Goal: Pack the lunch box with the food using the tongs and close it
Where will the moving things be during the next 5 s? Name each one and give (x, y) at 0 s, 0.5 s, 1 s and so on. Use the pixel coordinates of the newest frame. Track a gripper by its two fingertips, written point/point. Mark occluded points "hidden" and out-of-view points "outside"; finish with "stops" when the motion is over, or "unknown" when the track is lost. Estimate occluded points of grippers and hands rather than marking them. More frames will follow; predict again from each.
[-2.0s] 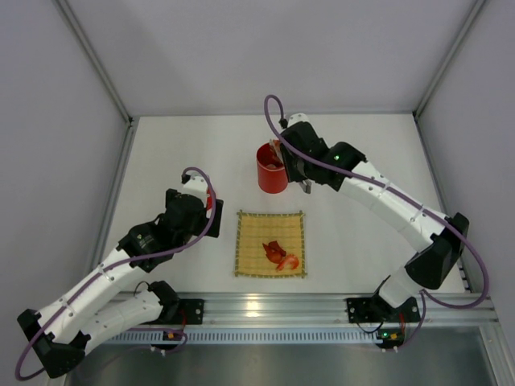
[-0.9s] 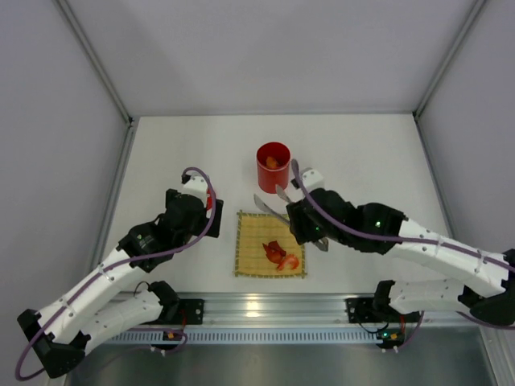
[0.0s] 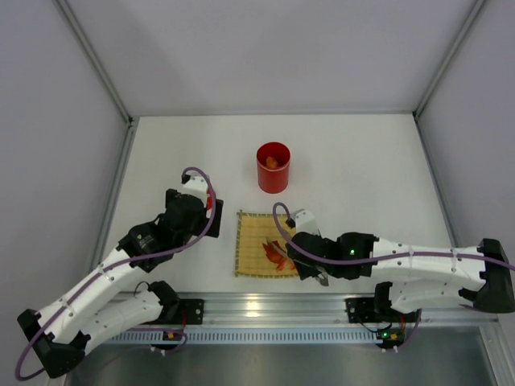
metal tongs: (296, 261) (296, 262) (297, 262) (291, 235) (298, 175) (291, 168) (290, 163) (288, 226) (286, 258) (284, 263) (285, 266)
dark red meat piece: (277, 248) (277, 248) (278, 247) (271, 221) (284, 157) (276, 158) hidden hidden hidden hidden hidden
right gripper: (292, 263)/(300, 256) (292, 265)/(300, 257) (293, 265)/(301, 258) (289, 239)/(297, 232) (296, 180)/(305, 174) (289, 173)/(299, 165) (286, 169)/(298, 159) (284, 230)/(295, 220) (281, 262)/(293, 251) (277, 267)/(290, 257) (279, 270)/(291, 260)

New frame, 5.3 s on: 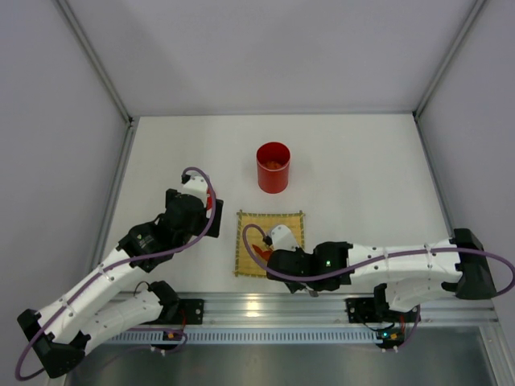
metal tongs: (286, 268) (290, 264) (291, 262) (291, 267) (291, 270) (291, 267) (294, 252) (307, 191) (298, 181) (291, 171) (295, 171)
red toy drumstick: (264, 253) (265, 251) (265, 252) (266, 251) (267, 250) (269, 247) (271, 227) (288, 160) (281, 156) (274, 161) (274, 164)
right gripper: (280, 272)/(293, 262) (284, 268)/(295, 258) (286, 266)/(297, 256) (286, 271)/(296, 262) (287, 274)/(295, 266) (287, 271)/(295, 263) (290, 256)/(299, 249) (305, 197)/(314, 190) (295, 185)/(304, 178) (287, 177)/(298, 168) (291, 178)/(304, 168)

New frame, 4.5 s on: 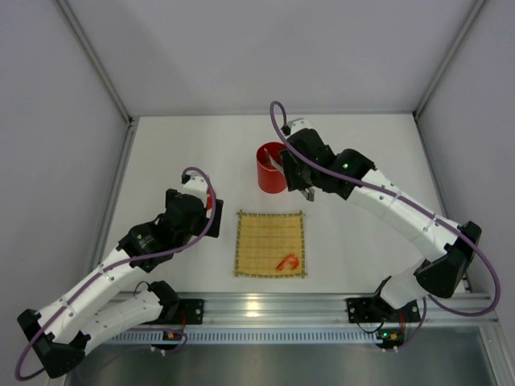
metal tongs: (291, 171) (294, 167) (309, 231) (316, 251) (321, 266) (324, 273) (320, 273) (313, 272) (307, 272) (303, 274) (301, 276)
right gripper: (286, 177)/(298, 168) (290, 174)/(303, 164) (305, 237)/(316, 226) (311, 256)/(321, 244) (316, 270)/(325, 258) (319, 277)/(327, 265) (314, 278)/(323, 266) (307, 278)/(316, 266) (302, 277)/(310, 266) (299, 278)/(307, 269) (299, 279)/(306, 271)

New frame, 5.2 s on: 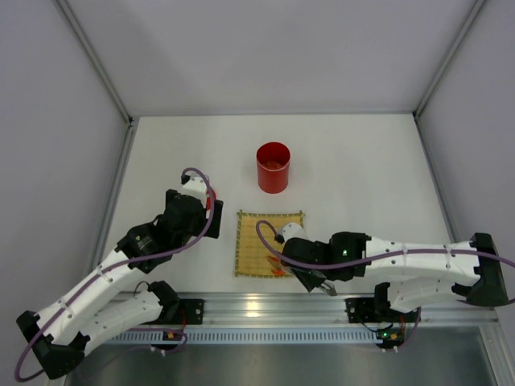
metal tongs: (301, 275) (300, 269) (296, 245) (298, 184) (290, 165) (290, 162) (296, 157) (339, 171) (343, 186) (340, 196) (340, 198)
orange toy shrimp: (278, 266) (278, 262) (272, 234) (273, 169) (273, 155) (273, 152) (272, 162) stops
left gripper: (171, 191)/(220, 202) (171, 191)/(220, 202) (171, 191)/(220, 202) (171, 191)/(220, 202) (171, 191)/(220, 202) (171, 191)/(220, 202) (171, 191)/(220, 202) (171, 191)/(220, 202) (171, 191)/(220, 202) (172, 191)/(222, 203) (172, 182)/(221, 184)
right gripper: (299, 278)/(305, 271) (298, 272)/(304, 265) (294, 249)/(302, 242) (298, 189)/(305, 182) (290, 169)/(298, 163) (289, 166)/(297, 159) (293, 162)/(303, 155) (334, 175)/(347, 174) (335, 190)/(352, 192) (329, 199)/(358, 205) (330, 197)/(362, 204)

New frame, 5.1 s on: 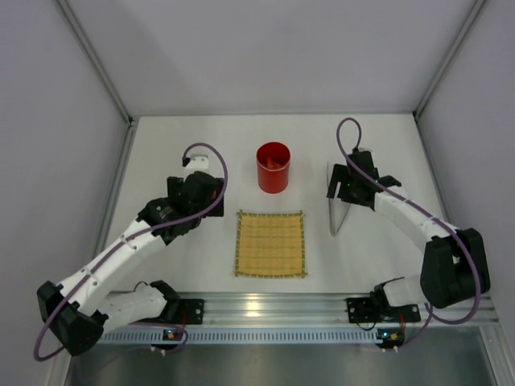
round red lid: (201, 199) (201, 199) (201, 199) (200, 198) (197, 198) (196, 196) (197, 194) (199, 181) (231, 144) (276, 144) (273, 147)
left gripper: (171, 181)/(220, 182) (180, 187)/(213, 199) (192, 196)/(208, 204) (191, 198)/(204, 204) (190, 197)/(201, 202) (190, 194)/(199, 198) (191, 193)/(199, 196) (194, 181)/(203, 183) (227, 145)/(235, 146) (271, 144)/(279, 145) (268, 147)/(276, 147)
right gripper: (330, 196)/(362, 203) (331, 180)/(362, 187) stops

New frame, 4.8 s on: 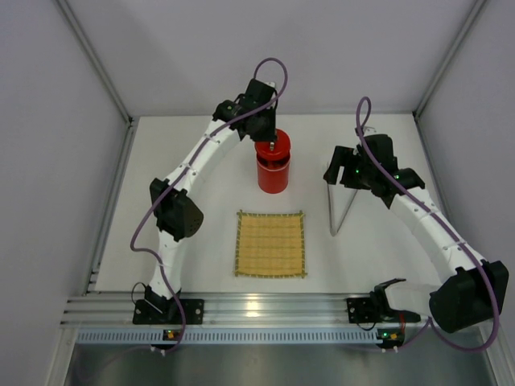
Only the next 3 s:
left gripper: (268, 144)/(276, 145) (268, 150)/(276, 150) (268, 152)/(276, 153) (266, 151)/(278, 151) (256, 150)/(280, 150) (232, 153)/(268, 153) (202, 165)/(248, 166)
right gripper: (328, 181)/(360, 188) (328, 181)/(360, 188) (329, 182)/(360, 189) (329, 183)/(360, 190) (329, 183)/(360, 190) (330, 183)/(363, 190) (336, 185)/(370, 191)

